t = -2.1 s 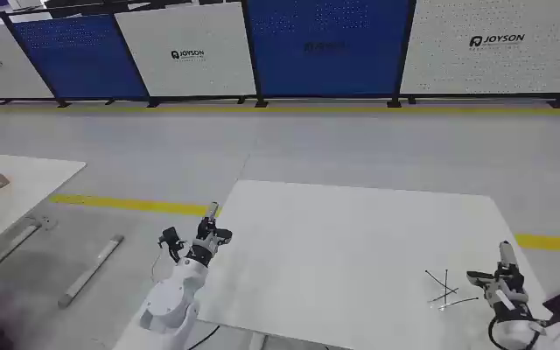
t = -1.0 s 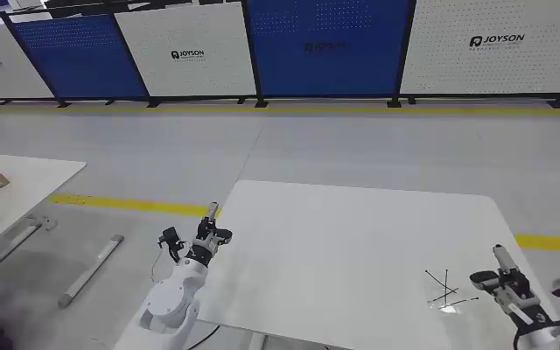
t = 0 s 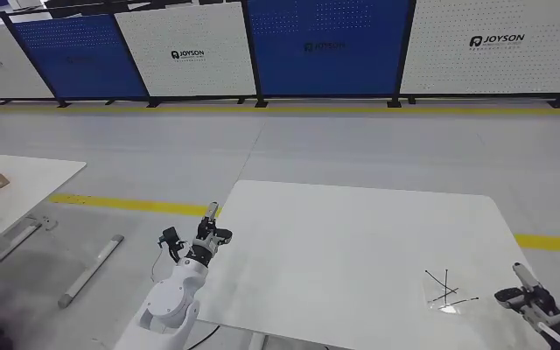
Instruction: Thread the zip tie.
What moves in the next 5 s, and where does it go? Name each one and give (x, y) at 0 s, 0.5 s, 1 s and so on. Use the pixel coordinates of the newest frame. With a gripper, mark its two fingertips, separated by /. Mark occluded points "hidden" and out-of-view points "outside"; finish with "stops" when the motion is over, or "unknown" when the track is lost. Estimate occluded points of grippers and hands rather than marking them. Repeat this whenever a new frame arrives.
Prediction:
black zip tie: (458, 302) (458, 302) (458, 302) (458, 302) (458, 302) (459, 302) (459, 301) (460, 300) (462, 295) (466, 288) (456, 285)
robot's right gripper: (517, 264)/(500, 290) (500, 275)/(496, 295) (492, 279)/(487, 299) (495, 280)/(490, 299) (485, 282)/(486, 302) (471, 284)/(475, 297) (473, 287)/(476, 296) (472, 290)/(473, 294) (488, 283)/(487, 283) (488, 283)/(487, 283) (474, 280)/(474, 280)

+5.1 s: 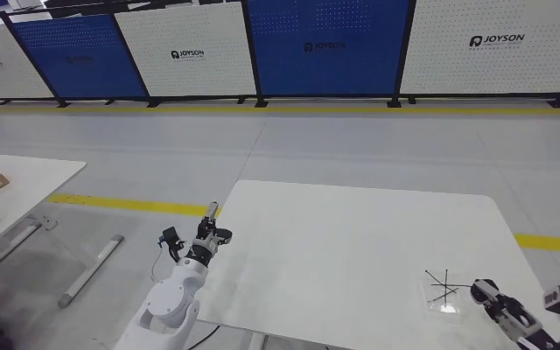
black zip tie: (453, 285) (441, 282) (429, 279) (424, 271) (416, 268) (407, 266) (398, 265) (391, 266) (385, 268) (366, 266) (361, 265)
robot's left gripper: (225, 230)/(214, 201) (225, 230)/(214, 201) (225, 230)/(214, 201) (225, 230)/(214, 201) (225, 230)/(214, 201) (243, 228)/(234, 199) (267, 241)/(262, 210) (293, 264)/(297, 238) (303, 265)/(305, 238) (321, 273)/(321, 251) (321, 270)/(322, 248)
robot's right gripper: (474, 280)/(474, 280) (474, 278)/(474, 278) (447, 273)/(447, 273) (447, 271)/(447, 271) (416, 261)/(415, 261) (416, 261)/(416, 261) (416, 261)/(416, 261) (407, 263)/(407, 263) (403, 264)/(403, 264) (381, 260)/(381, 260) (380, 260)/(380, 260)

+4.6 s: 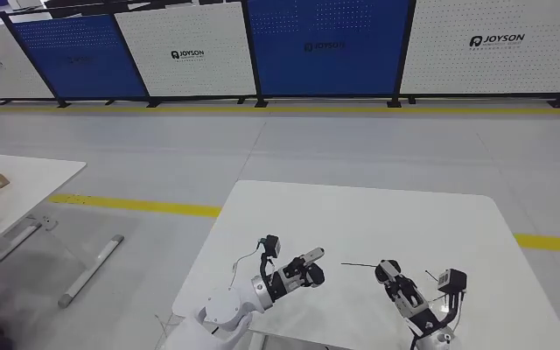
black zip tie: (361, 265) (361, 265) (356, 264) (353, 263) (348, 263) (343, 262) stops
robot's left gripper: (321, 270)/(322, 248) (321, 270)/(322, 248) (321, 270)/(322, 248) (326, 270)/(324, 244) (333, 271)/(336, 247) (346, 273)/(353, 253) (342, 268)/(348, 250) (342, 267)/(346, 249) (350, 258)/(351, 252) (349, 254)/(349, 254) (345, 260)/(348, 251)
robot's right gripper: (380, 260)/(380, 260) (380, 260)/(380, 260) (372, 258)/(372, 259) (372, 258)/(372, 259) (372, 258)/(372, 258) (360, 257)/(360, 257) stops

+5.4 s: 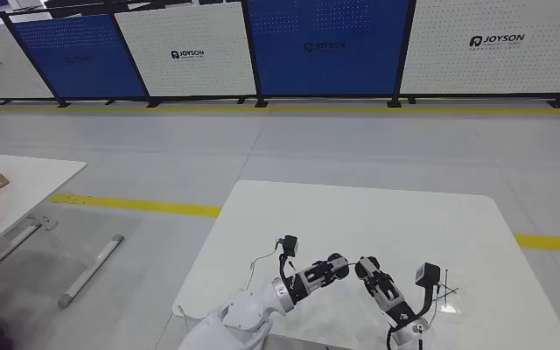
robot's left gripper: (348, 258)/(348, 258) (350, 262)/(351, 258) (350, 262)/(351, 258) (350, 261)/(351, 260) (344, 260)/(344, 259) (346, 264)/(346, 264) (347, 260)/(347, 260) (344, 251)/(344, 251) (345, 244)/(345, 244) (349, 250)/(349, 250) (352, 253)/(352, 253)
robot's right gripper: (360, 257)/(360, 257) (360, 257)/(360, 257) (360, 257)/(360, 257) (359, 257)/(359, 257) (403, 248)/(384, 267) (412, 249)/(388, 268) stops

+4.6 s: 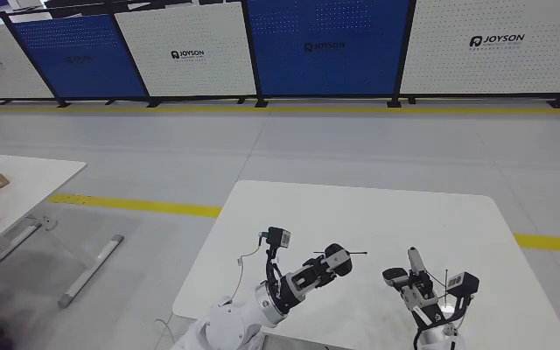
black zip tie: (340, 253) (343, 258) (343, 259) (342, 260) (345, 258) (350, 257) (350, 262) (351, 269) (352, 268) stops
robot's left gripper: (349, 250)/(349, 250) (352, 255)/(352, 255) (351, 257)/(351, 257) (353, 261)/(353, 261) (353, 257)/(353, 257) (361, 255)/(361, 255) (359, 261)/(359, 261) (360, 268)/(360, 268) (360, 262)/(360, 262) (365, 262)/(365, 263) (365, 268)/(365, 268)

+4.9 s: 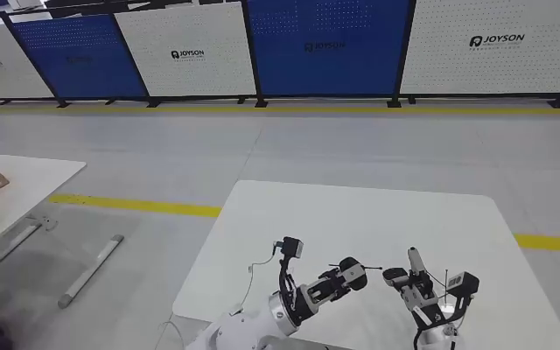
robot's right gripper: (412, 249)/(388, 268) (412, 249)/(388, 268) (430, 240)/(437, 261) (433, 238)/(443, 260) (443, 250)/(477, 269) (445, 246)/(478, 265) (427, 261)/(480, 273) (417, 272)/(471, 276) (416, 275)/(470, 277) (418, 280)/(470, 282) (420, 276)/(469, 278)

